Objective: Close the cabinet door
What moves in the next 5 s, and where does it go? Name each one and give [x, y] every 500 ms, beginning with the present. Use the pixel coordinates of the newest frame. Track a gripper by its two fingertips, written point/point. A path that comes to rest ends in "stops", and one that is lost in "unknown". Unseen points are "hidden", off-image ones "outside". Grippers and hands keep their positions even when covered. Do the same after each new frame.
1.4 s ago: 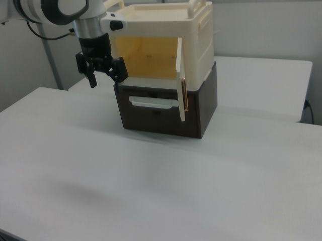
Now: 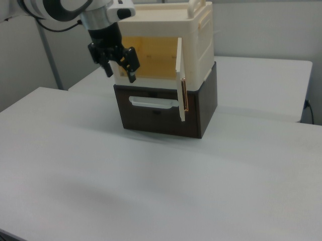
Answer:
cream cabinet door with copper handle: [181, 77] [181, 77] [181, 77] [180, 77] [177, 78] [174, 78] [167, 74] [158, 68] [150, 63] [149, 60] [150, 58]
gripper: [133, 81]/[112, 76] [157, 61]/[152, 57] [174, 46]/[174, 45] [198, 55]/[198, 54] [209, 84]/[209, 84] [201, 94]/[201, 94] [177, 91]/[177, 91] [159, 83]/[157, 82] [159, 67]/[157, 66] [161, 60]/[161, 60] [161, 62]/[160, 61]

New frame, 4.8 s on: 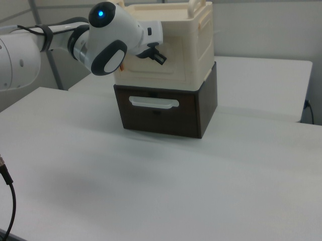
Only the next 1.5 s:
gripper: [161, 60]/[161, 60] [155, 76]/[147, 70] [138, 100]/[115, 91] [119, 97]/[92, 91]

